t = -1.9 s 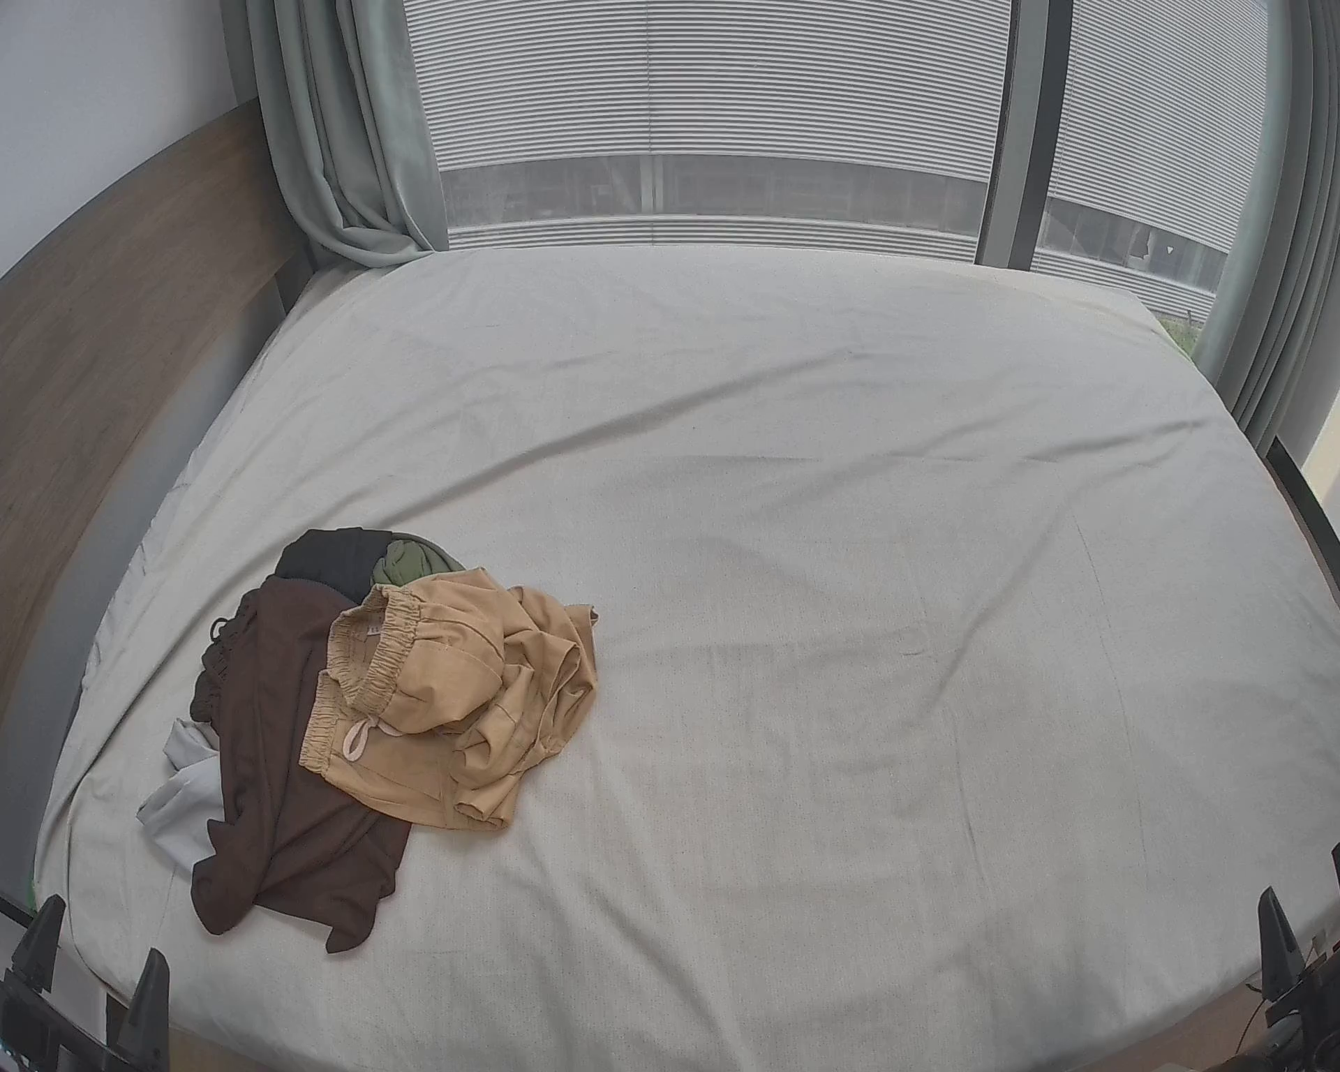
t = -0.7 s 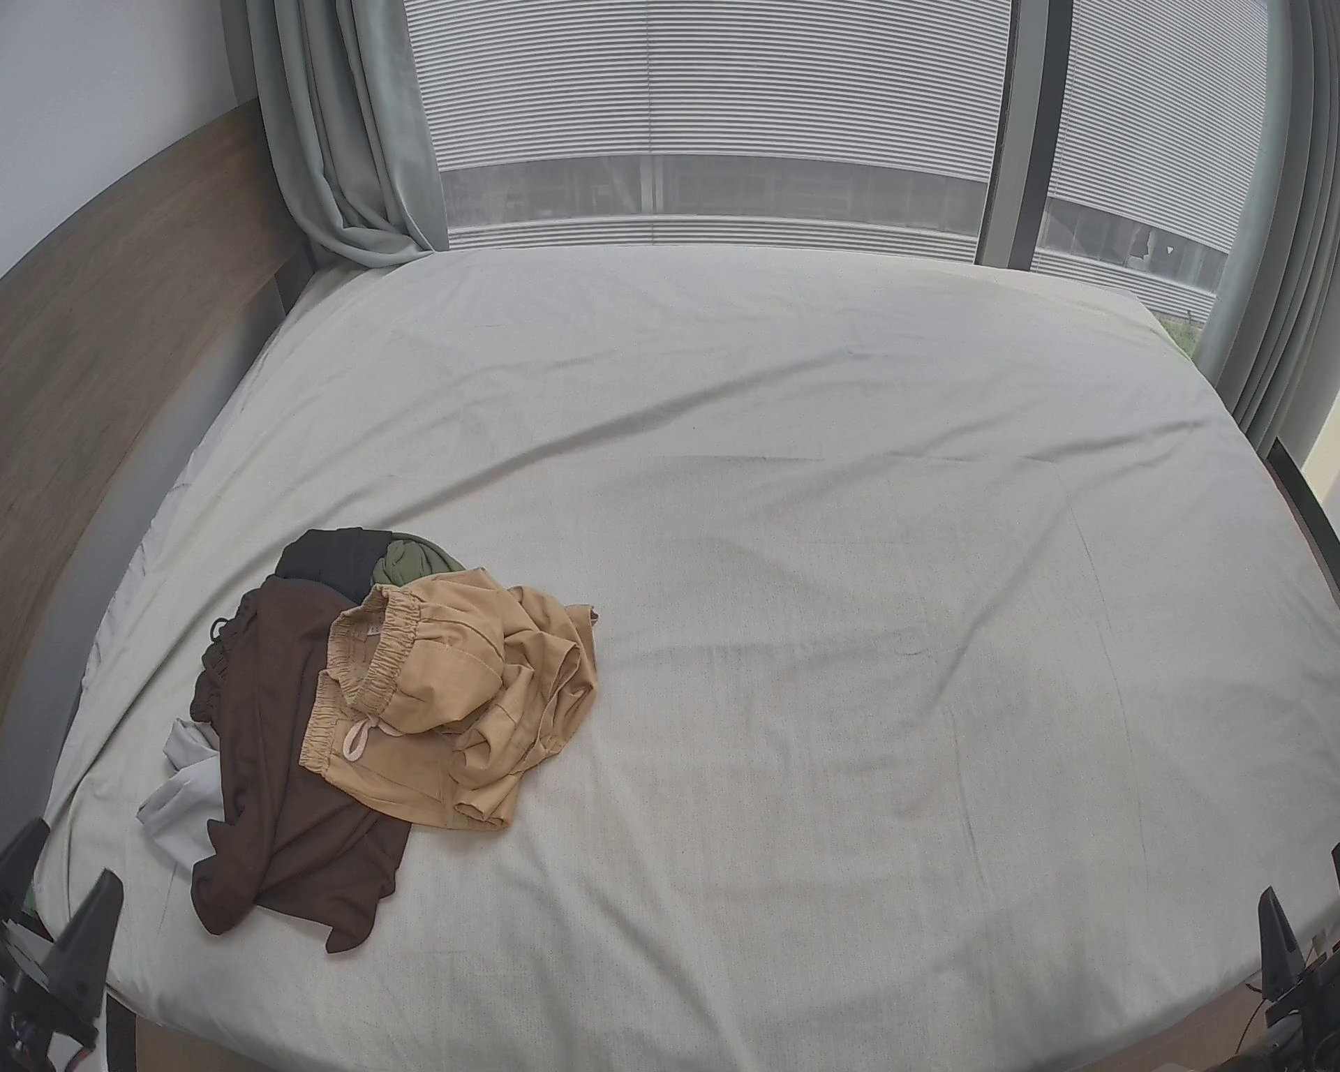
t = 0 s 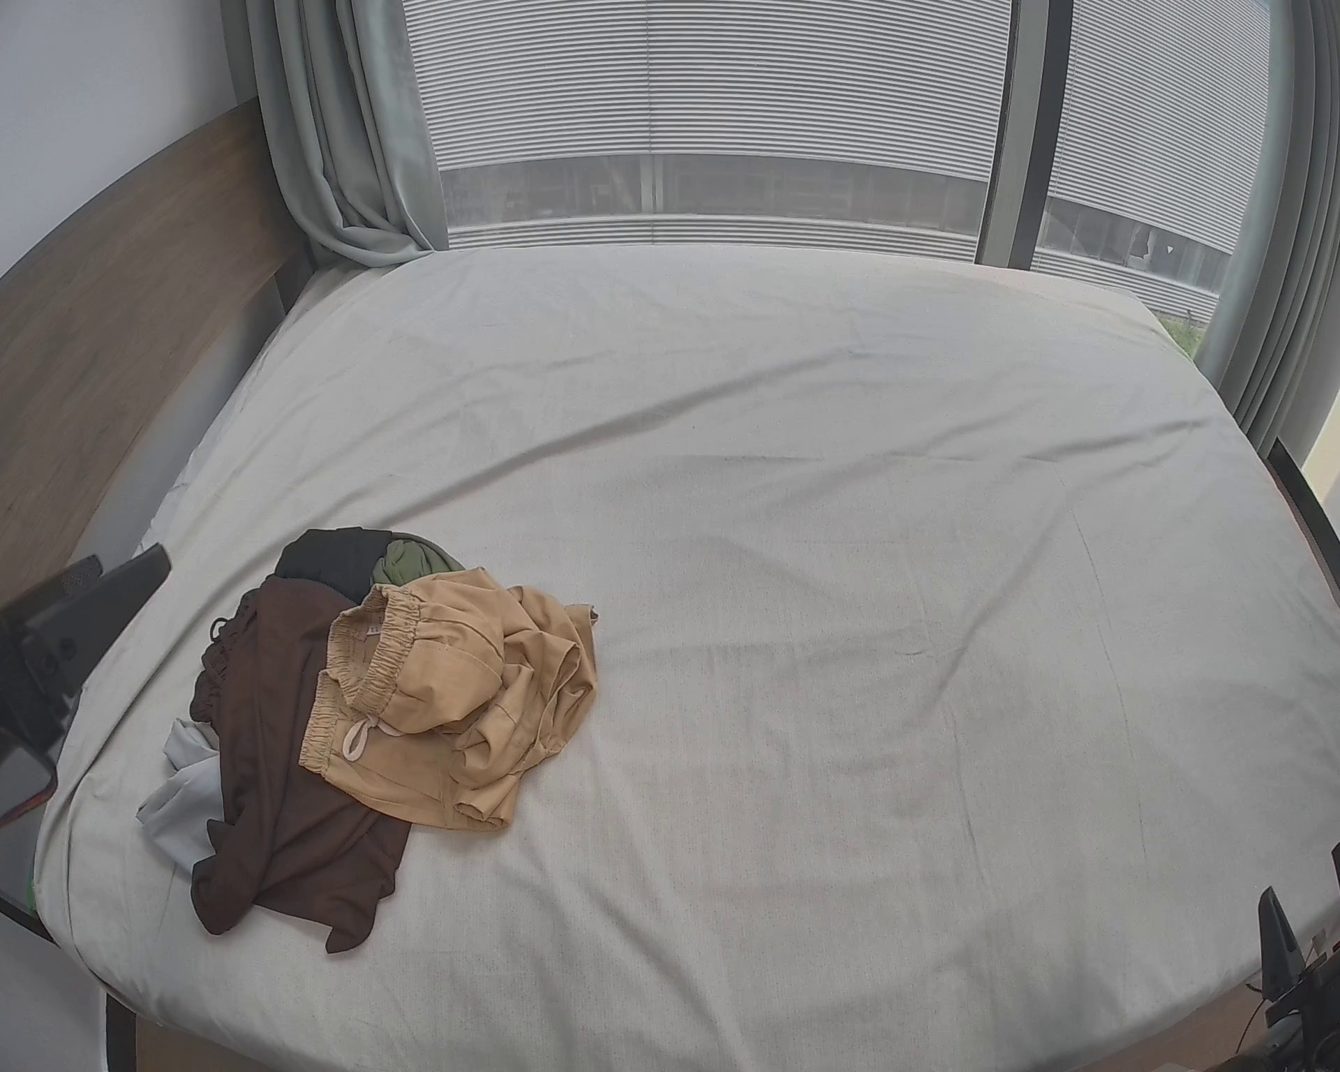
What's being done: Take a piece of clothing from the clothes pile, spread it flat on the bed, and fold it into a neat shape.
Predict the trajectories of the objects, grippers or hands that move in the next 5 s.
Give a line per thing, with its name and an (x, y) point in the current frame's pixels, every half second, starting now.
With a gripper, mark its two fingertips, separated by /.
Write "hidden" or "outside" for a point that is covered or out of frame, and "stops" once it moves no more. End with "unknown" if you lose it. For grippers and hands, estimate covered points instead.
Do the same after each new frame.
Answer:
tan drawstring shorts: (450, 697) (450, 697) (450, 697) (450, 697) (450, 697) (450, 697) (450, 697) (452, 694) (454, 688) (463, 678) (479, 670)
robot's left gripper: (93, 559)/(153, 554) (202, 523)/(281, 500) (259, 575)/(338, 553) (311, 587)/(387, 564) (354, 617)/(428, 598) (389, 632)/(462, 615) (427, 634)/(443, 630) (446, 612)/(449, 610) (423, 568)/(425, 564) (409, 530)/(409, 524) (420, 470)/(419, 463)

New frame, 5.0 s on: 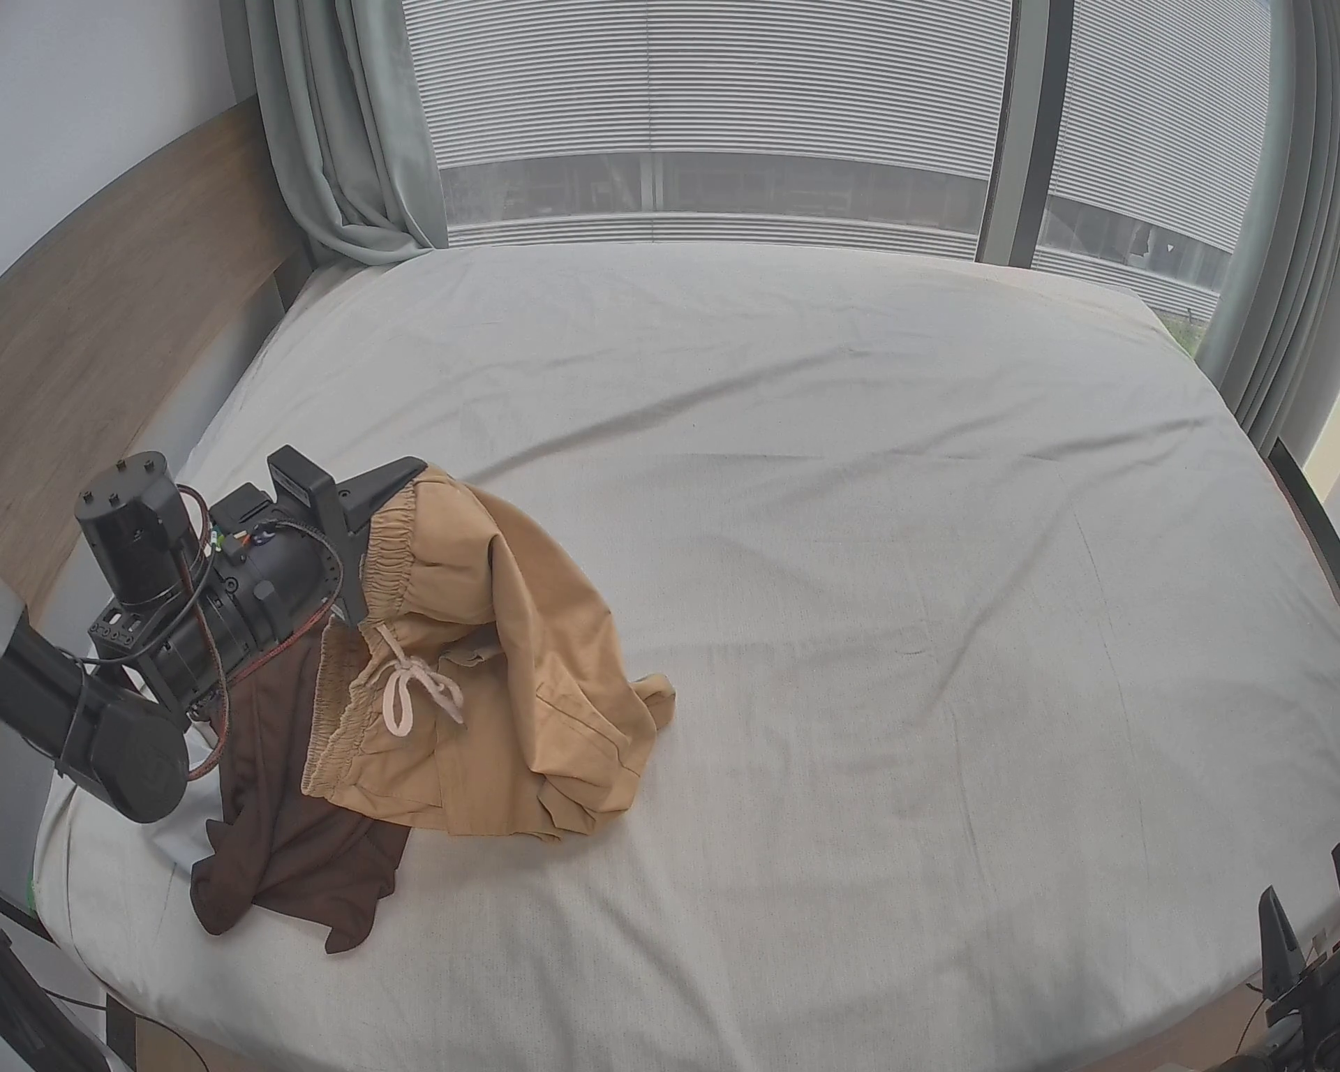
tan drawstring shorts: (479, 670) (496, 662) (540, 654) (600, 650) (699, 660) (816, 668) (886, 642) (868, 575) (810, 645) (760, 698) (728, 728)
robot's left gripper: (420, 470)/(419, 463) (466, 456)/(464, 448) (484, 407)/(480, 398) (555, 351)/(550, 340) (714, 350)/(711, 338) (925, 353)/(923, 340) (992, 285)/(988, 270) (941, 187)/(934, 172) (838, 426)/(837, 415) (675, 499)/(675, 491) (555, 583)/(557, 578)

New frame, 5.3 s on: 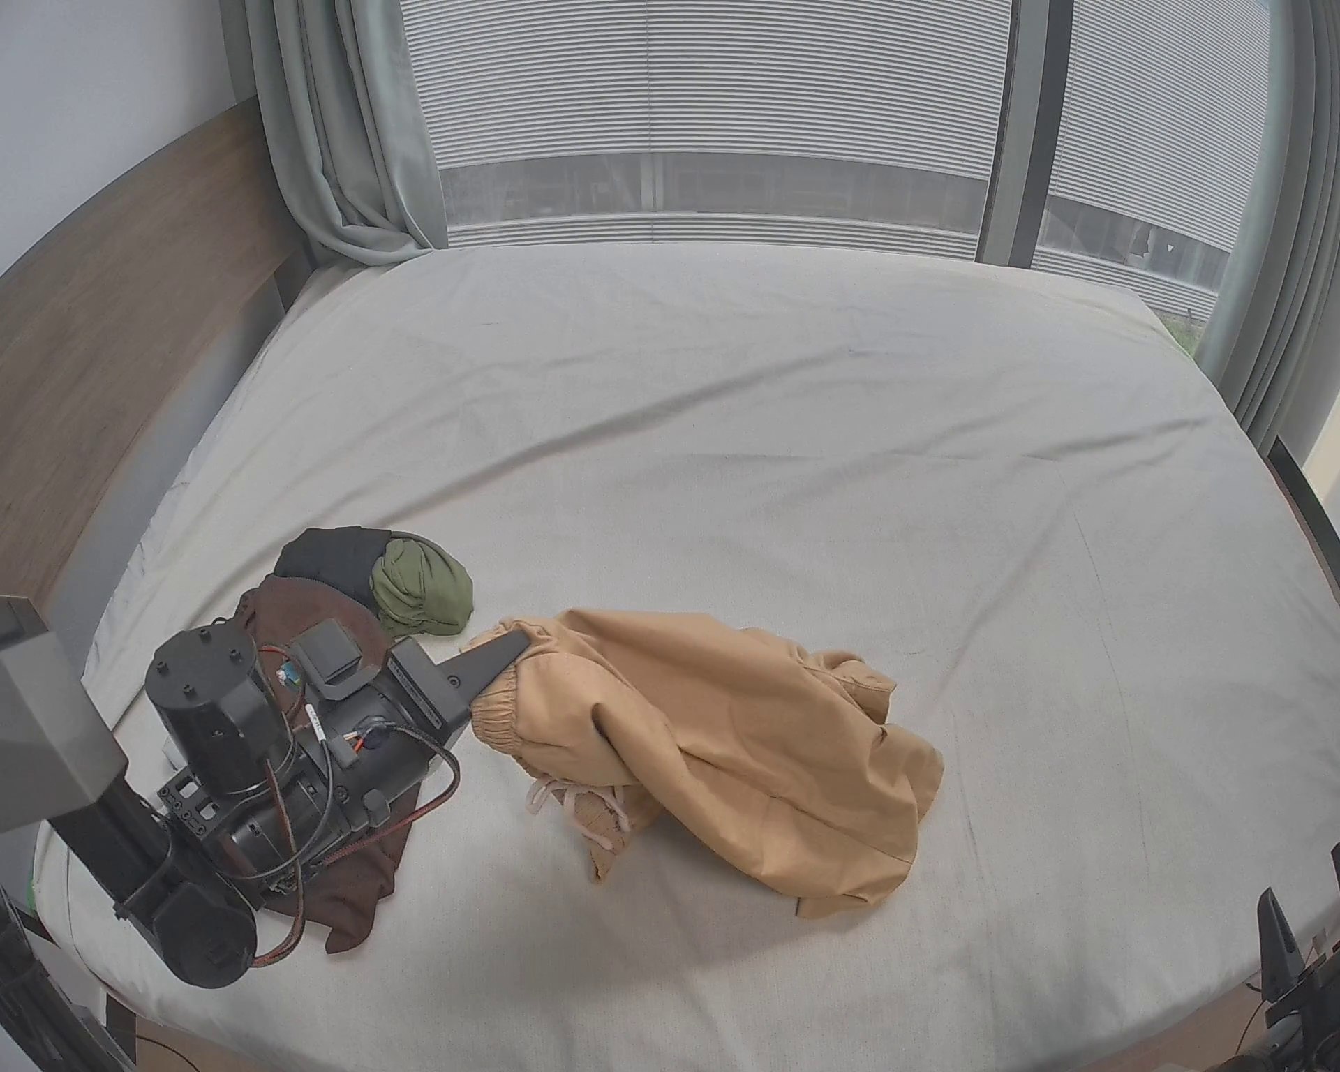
tan drawstring shorts: (712, 745) (701, 754) (693, 761) (696, 764) (697, 764) (697, 764) (697, 764) (695, 763) (685, 757) stops
robot's left gripper: (520, 639)/(523, 636) (498, 665)/(500, 662) (474, 670)/(477, 667) (479, 689)/(482, 687) (485, 687)/(488, 685) (486, 684)/(490, 682) (487, 686)/(491, 684) (486, 685)/(489, 682) (464, 667)/(467, 664) (454, 657)/(457, 655) (453, 655)/(456, 653)
robot's right gripper: (1272, 885)/(1338, 844) (1272, 885)/(1339, 843) (1271, 886)/(1339, 843) (1278, 879)/outside outside (1234, 650)/(1255, 628) (1051, 701)/(1105, 676) (963, 775)/(1027, 753) (910, 826)/(975, 812) (868, 846)/(929, 846) (838, 843)/(897, 848)

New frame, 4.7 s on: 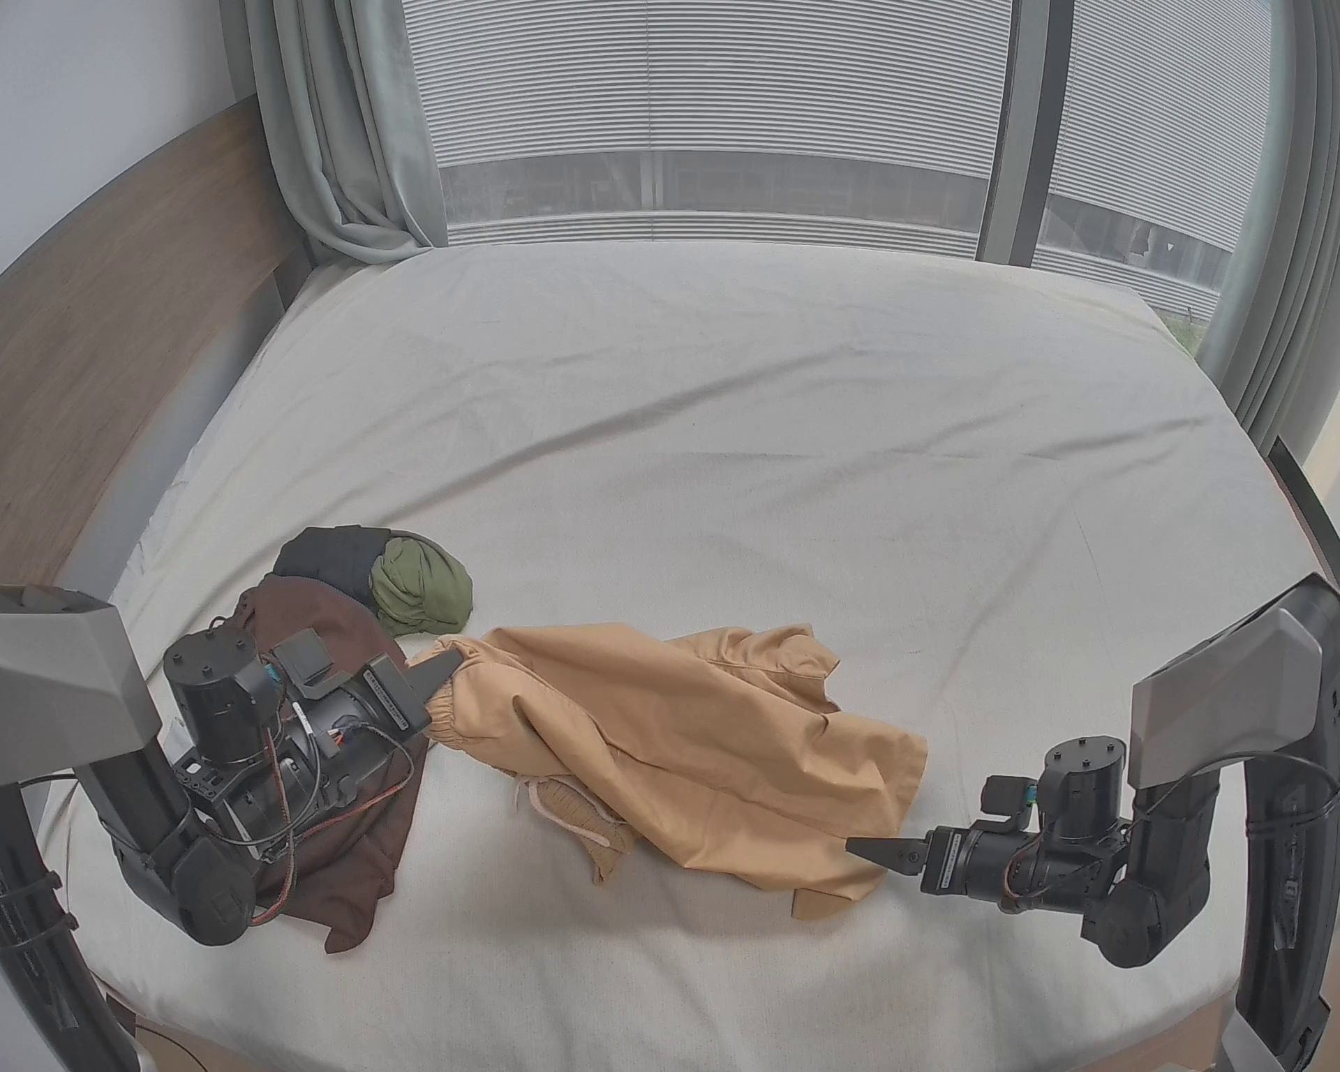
robot's right gripper: (853, 838)/(913, 842) (830, 840)/(888, 849) (816, 845)/(870, 861) (841, 826)/(887, 842) (860, 834)/(911, 839) (828, 817)/(878, 830) (829, 804)/(877, 816) (845, 828)/(881, 835) (819, 838)/(859, 838) (823, 844)/(851, 844) (858, 827)/(860, 827)

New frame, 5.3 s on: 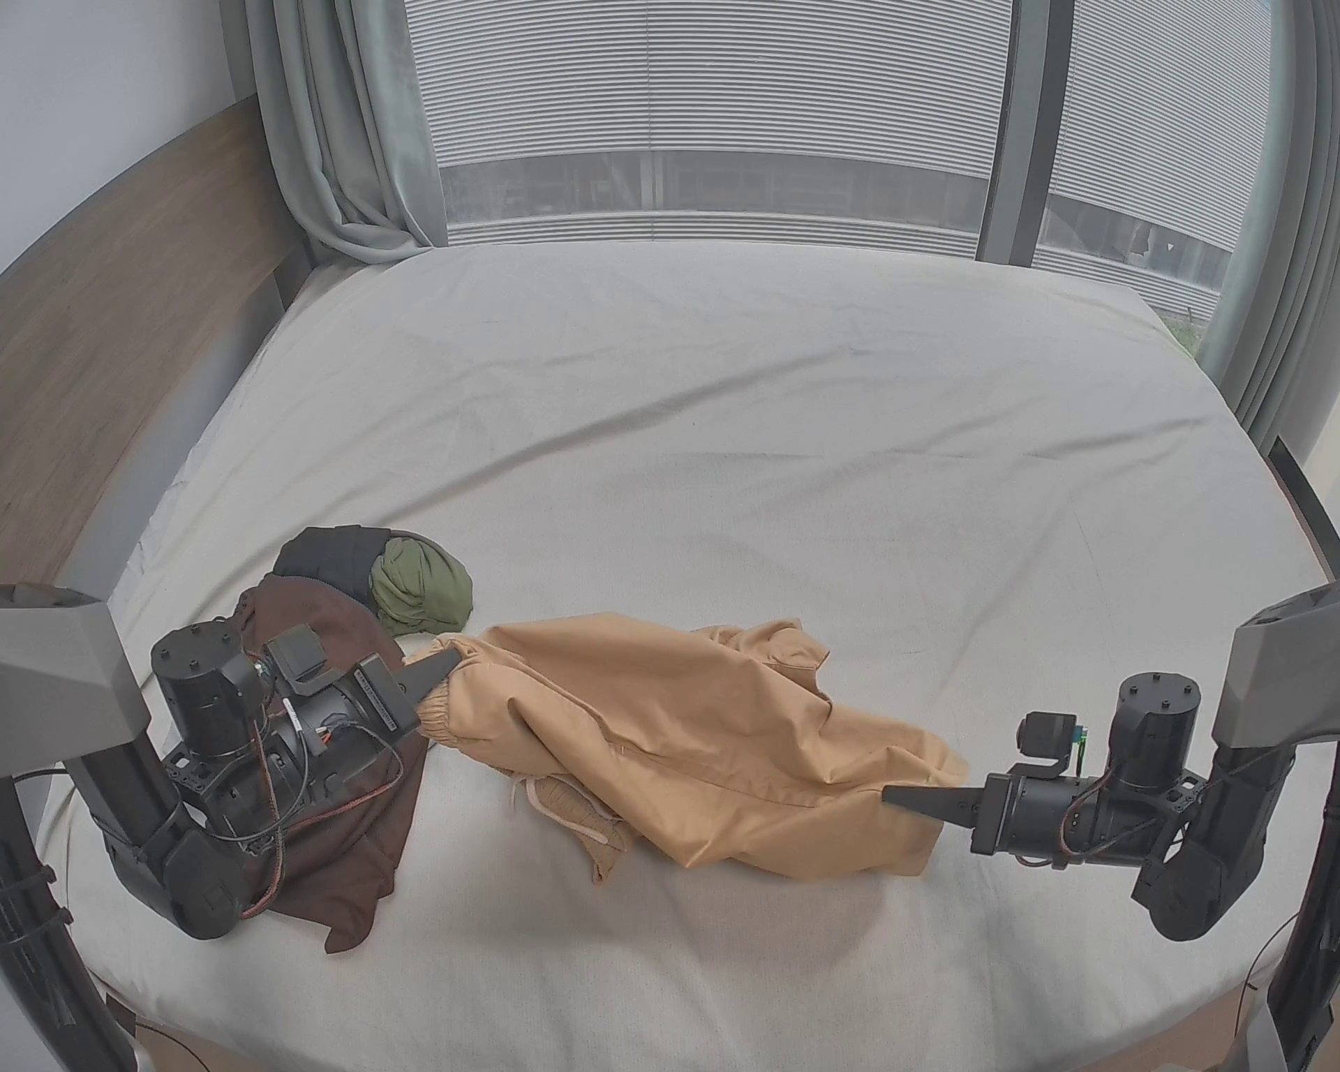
tan drawstring shorts: (683, 743) (699, 726) (722, 703) (734, 688) (732, 683) (722, 685) (707, 650) (691, 622) (683, 616) (674, 609) (669, 611)
robot's left gripper: (452, 655)/(455, 653) (451, 662)/(454, 660) (449, 654)/(452, 652) (451, 660)/(454, 658) (420, 641)/(422, 640) (413, 618)/(415, 617) (399, 558)/(401, 556) (405, 516)/(408, 514) (428, 504)/(430, 501) (440, 503)/(443, 500) (453, 505)/(455, 503)
robot's right gripper: (887, 789)/(889, 789) (946, 705)/(947, 705) (1002, 629)/(1002, 630) (1045, 573)/(1045, 574) (1063, 566)/(1063, 568) (1060, 572)/(1060, 574) (1038, 531)/(1038, 533) (1004, 499)/(1005, 501) (966, 471)/(967, 474) (934, 475)/(935, 477) (921, 468)/(922, 470)

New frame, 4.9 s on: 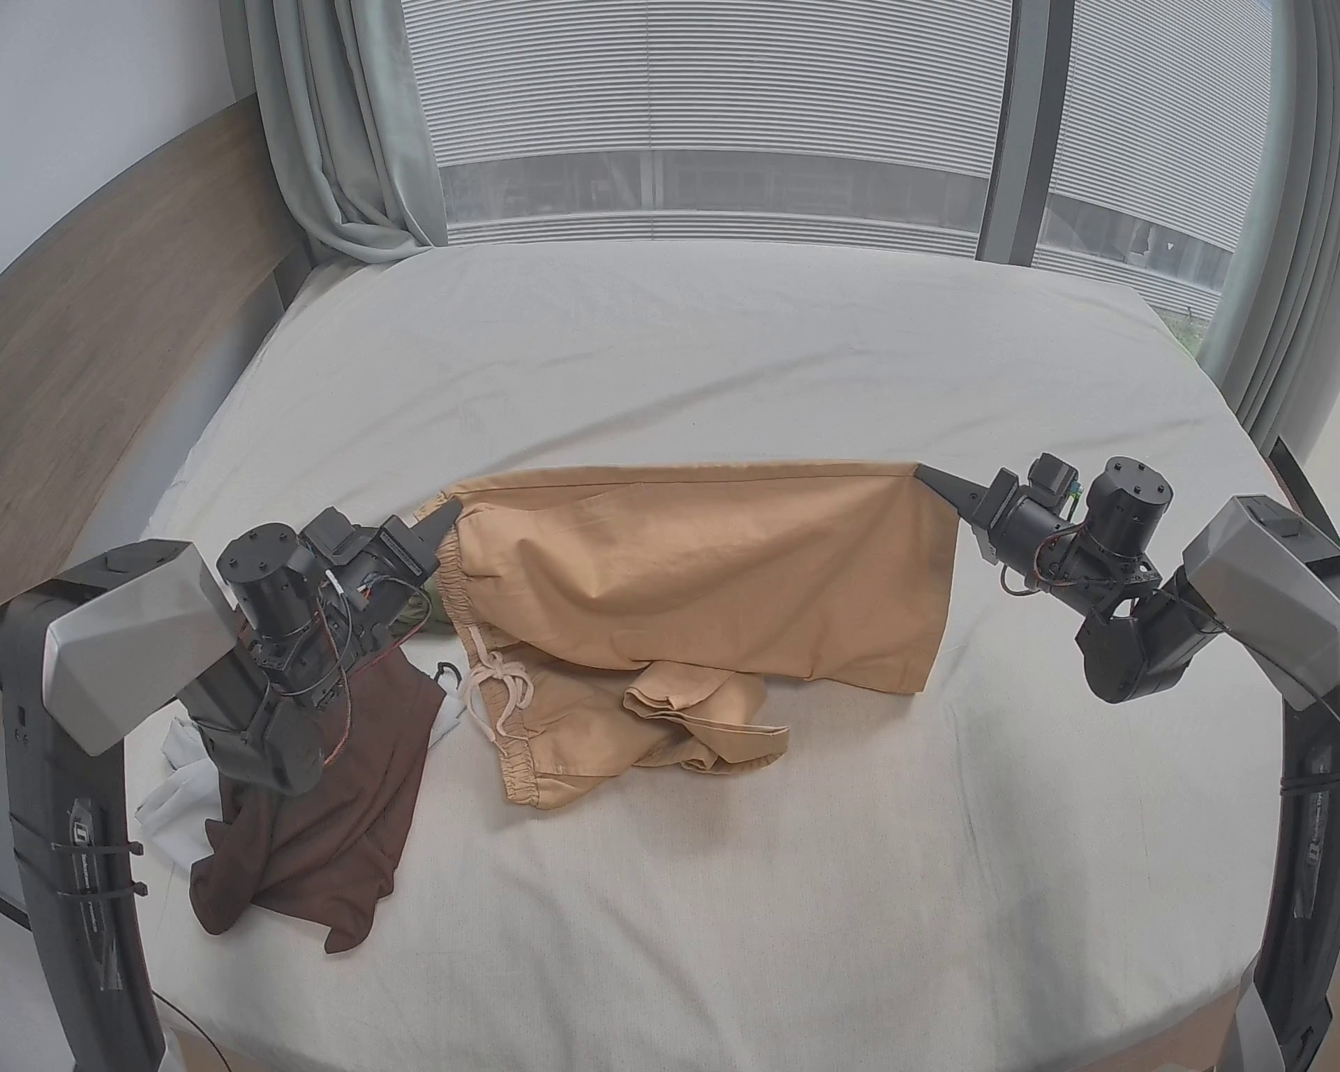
tan drawstring shorts: (672, 607) (658, 628) (652, 642) (648, 645) (647, 645) (647, 645) (649, 647) (655, 654) (664, 664) stops
robot's left gripper: (452, 507)/(454, 504) (438, 515)/(470, 472) (429, 535)/(468, 481) (395, 580)/(446, 535) (391, 631)/(445, 590) (409, 667)/(464, 631) (412, 671)/(467, 636) (418, 685)/(474, 650) (422, 695)/(478, 661) (450, 756)/(512, 735) (484, 796)/(549, 779)
robot's right gripper: (922, 469)/(923, 471) (910, 445)/(927, 475) (889, 514)/(919, 547) (809, 641)/(855, 644) (764, 705)/(816, 692) (728, 738)/(782, 720) (751, 729)/(754, 728) (831, 745)/(834, 744) (906, 764)/(910, 764) (923, 778)/(927, 778) (919, 770)/(923, 771)

